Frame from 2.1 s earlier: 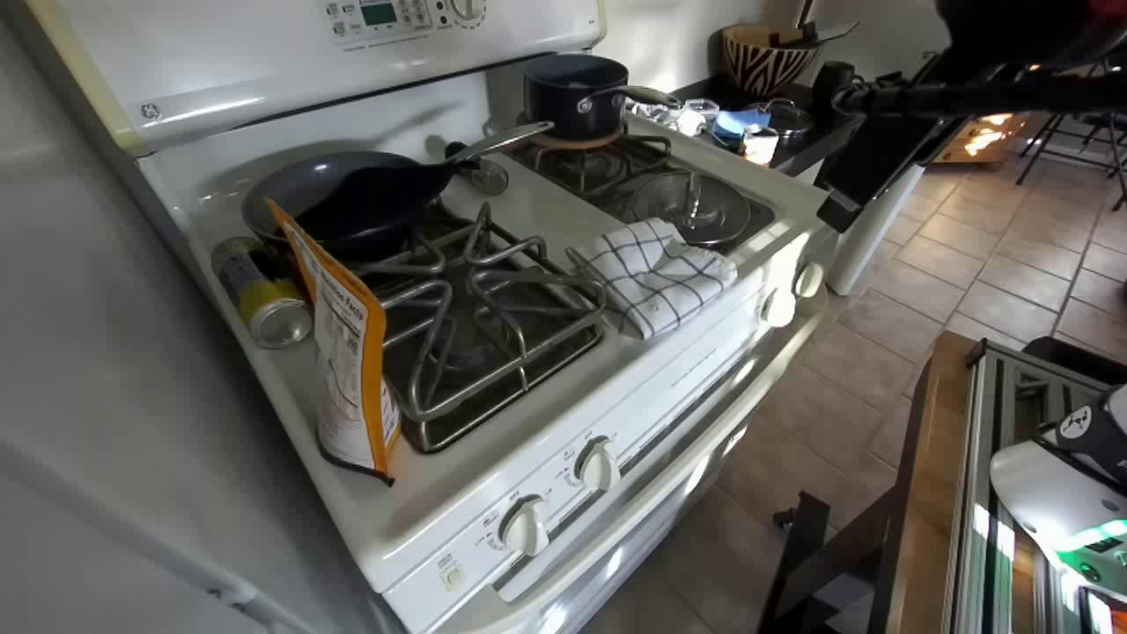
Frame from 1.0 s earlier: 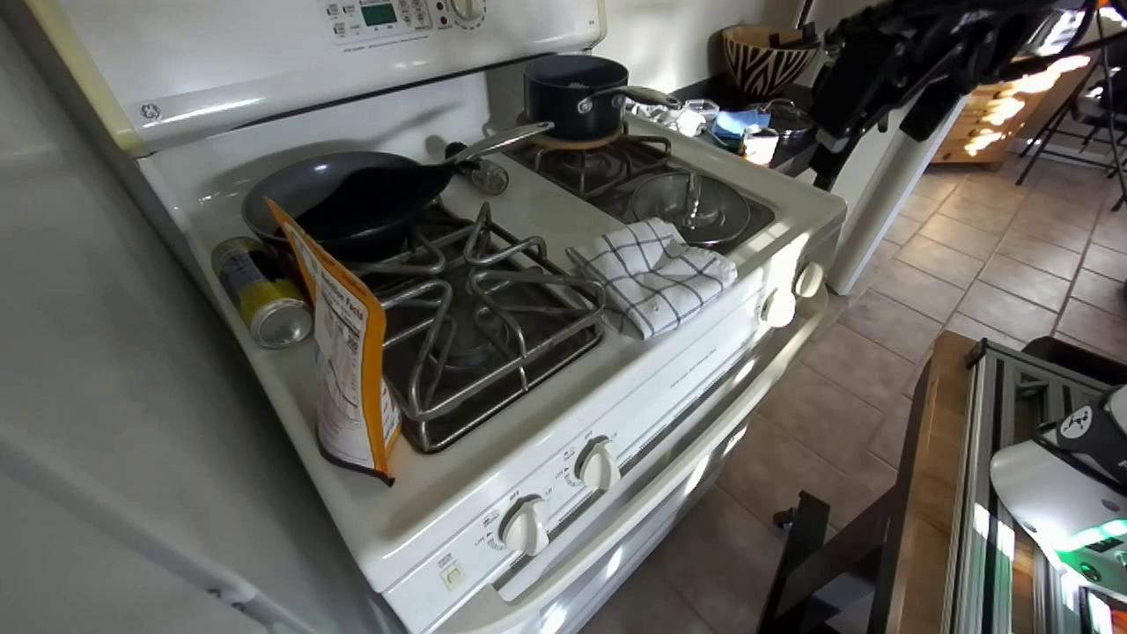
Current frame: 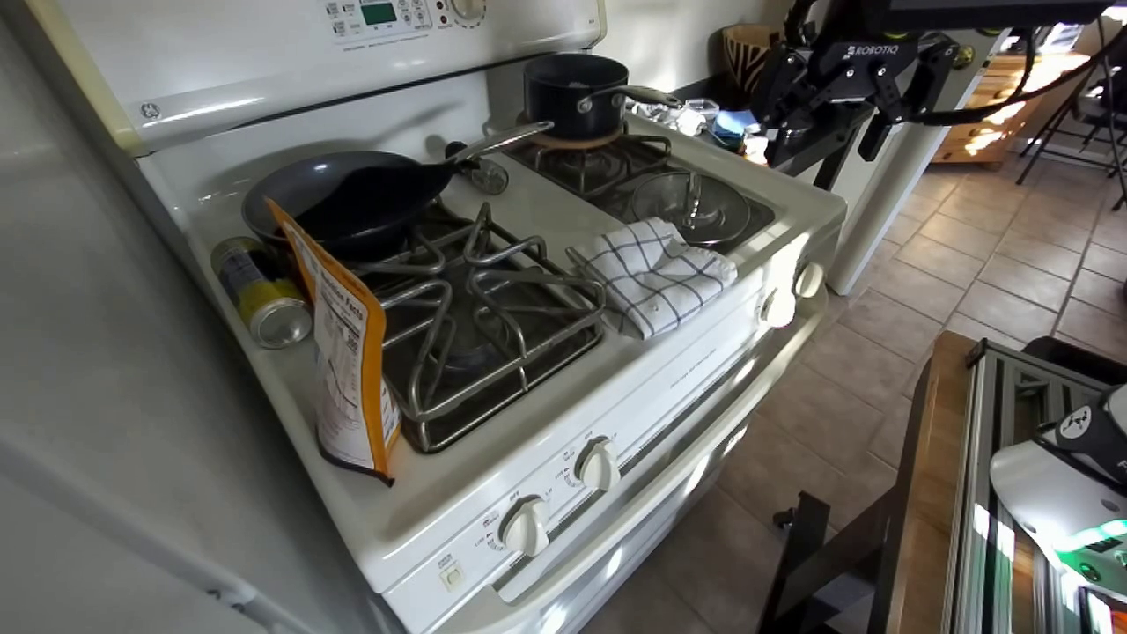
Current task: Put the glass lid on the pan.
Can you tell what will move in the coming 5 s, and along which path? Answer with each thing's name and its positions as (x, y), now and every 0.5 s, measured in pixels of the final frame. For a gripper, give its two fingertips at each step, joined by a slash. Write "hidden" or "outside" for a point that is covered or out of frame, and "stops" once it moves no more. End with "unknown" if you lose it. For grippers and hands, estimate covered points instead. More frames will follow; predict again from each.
glass lid: (687, 208) (687, 208) (687, 208) (687, 208) (687, 208) (687, 208) (687, 208) (687, 208) hidden (680, 174) (669, 184)
gripper: (859, 156)/(772, 162) (818, 162)/(735, 163) (784, 197)/(706, 193) (770, 194)/(694, 185) (755, 179)/(686, 170) (746, 173)/(681, 170) (724, 197)/(672, 193) (700, 205)/(673, 201) (689, 203)/(678, 201) (694, 173)/(684, 170) (684, 179)/(673, 177)

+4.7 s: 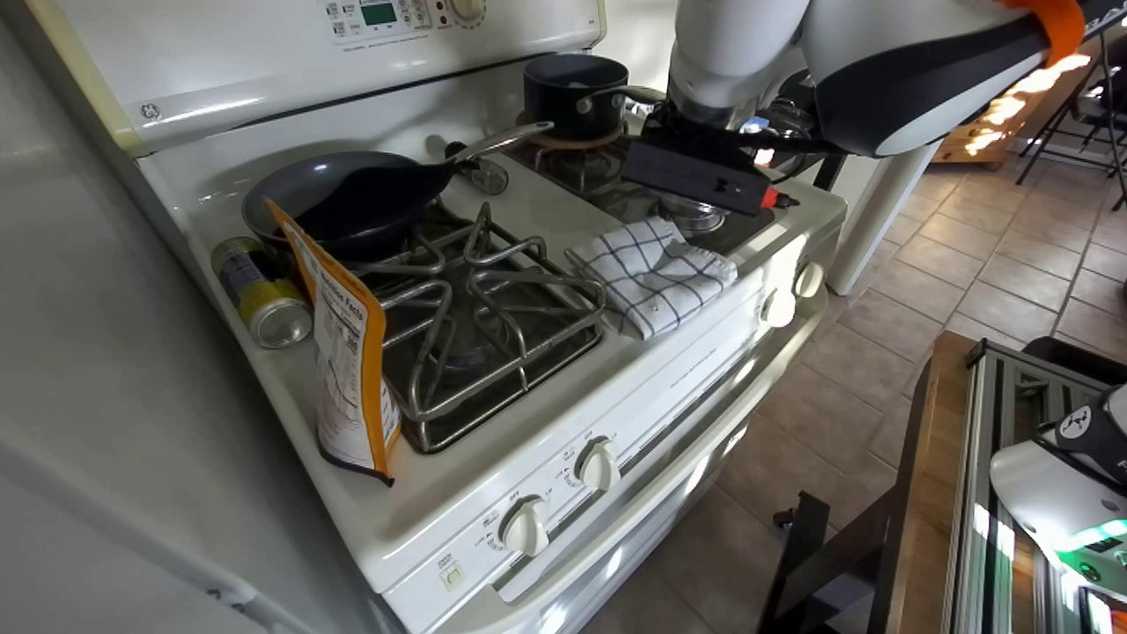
glass lid: (678, 174) (664, 190) (637, 211) (623, 222) (607, 231) (592, 240) (586, 243) (585, 243) (582, 235) (584, 177) (571, 107)
gripper: (691, 173)/(681, 170) (675, 183)/(664, 181) (639, 203)/(627, 202) (626, 207)/(614, 206) (606, 204)/(594, 204) (618, 230)/(591, 234) (640, 234)/(579, 245) (614, 238)/(596, 241) (609, 229)/(598, 230) (611, 169)/(600, 170) (592, 62)/(581, 66)

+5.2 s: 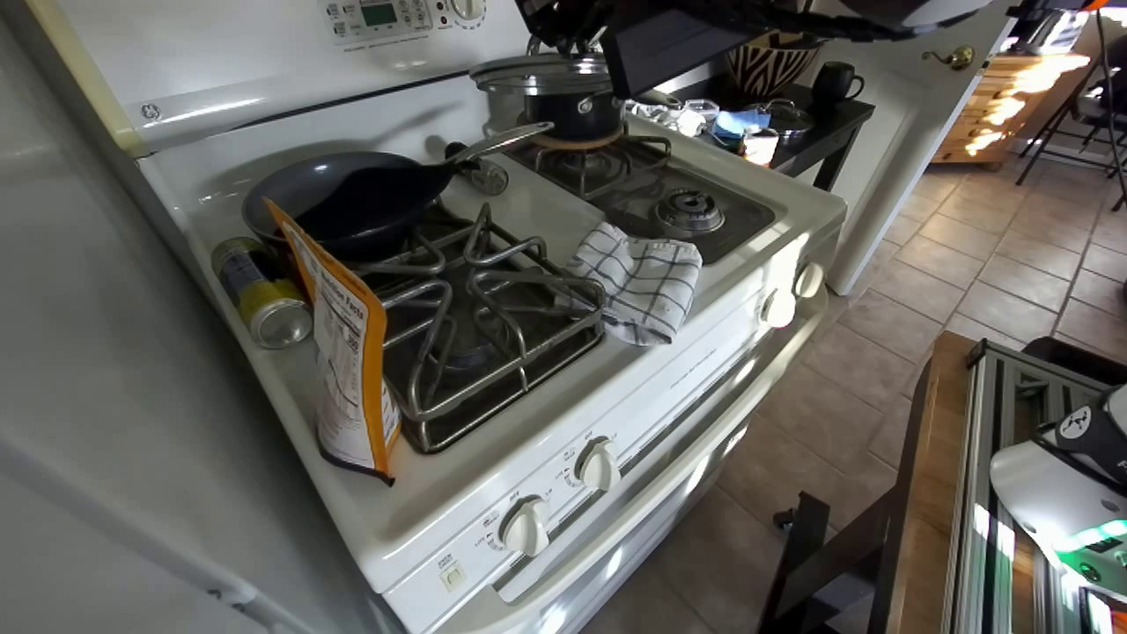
glass lid: (548, 74) (544, 81) (513, 68) (419, 74) (364, 105) (344, 123) (342, 136) (345, 152) (342, 184) (340, 198) (340, 199)
gripper: (573, 37)/(561, 42) (568, 43)/(556, 48) (543, 29)/(532, 35) (436, 15)/(425, 23) (385, 59)/(374, 66) (358, 81)/(347, 88) (362, 81)/(353, 89) (348, 94)/(339, 103) (337, 134)/(329, 142) (337, 146)/(329, 154) (342, 148)/(334, 156)

